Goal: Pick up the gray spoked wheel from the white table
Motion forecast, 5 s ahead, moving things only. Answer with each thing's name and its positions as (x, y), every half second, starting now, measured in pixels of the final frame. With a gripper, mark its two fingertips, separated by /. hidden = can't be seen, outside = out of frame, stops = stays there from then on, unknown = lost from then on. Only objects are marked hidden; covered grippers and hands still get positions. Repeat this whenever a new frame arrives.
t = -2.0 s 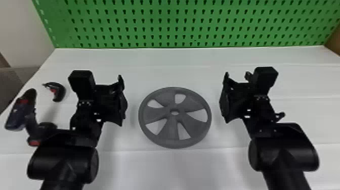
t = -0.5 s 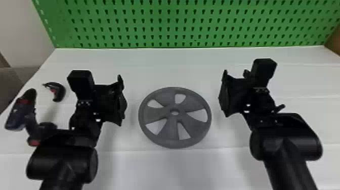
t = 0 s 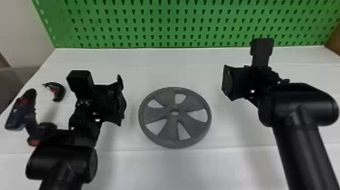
robot's right gripper: (227, 68)/(243, 68) (227, 72)/(244, 72) (225, 89)/(241, 88) (223, 100)/(238, 99) (224, 107)/(239, 106) (224, 109)/(240, 108) (217, 111)/(232, 109) (207, 113)/(221, 110) (203, 115)/(218, 111) (206, 112)/(220, 108) (205, 113)/(220, 108)

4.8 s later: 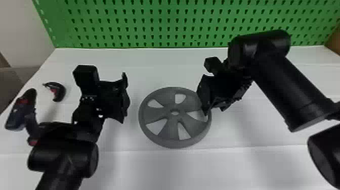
robot's right gripper: (205, 115)/(220, 110) (206, 106)/(221, 101) (197, 113)/(212, 111) (198, 116)/(214, 114) (199, 114)/(215, 113) (201, 116)/(217, 116) (201, 117)/(216, 117) (201, 117)/(216, 118) (205, 119)/(211, 119) stops

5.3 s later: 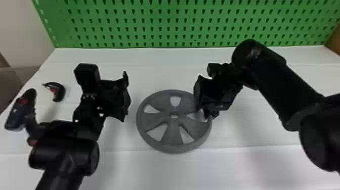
gray spoked wheel: (174, 120) (182, 103) (186, 81) (189, 55) (189, 49) (191, 56) (192, 63) (193, 68) stops
robot's left gripper: (98, 72)/(127, 74) (97, 73)/(126, 75) (97, 74)/(125, 76) (92, 74)/(121, 75) (86, 72)/(116, 73) (85, 73)/(115, 73) (88, 75)/(118, 76) (89, 76)/(119, 77) stops
robot's right gripper: (207, 118)/(209, 118) (216, 102)/(219, 102) (219, 86)/(222, 87) (223, 59)/(226, 60) (224, 53)/(226, 53) (231, 56)/(234, 57) (229, 67)/(232, 67) (233, 71)/(236, 71) (231, 73)/(235, 73) stops

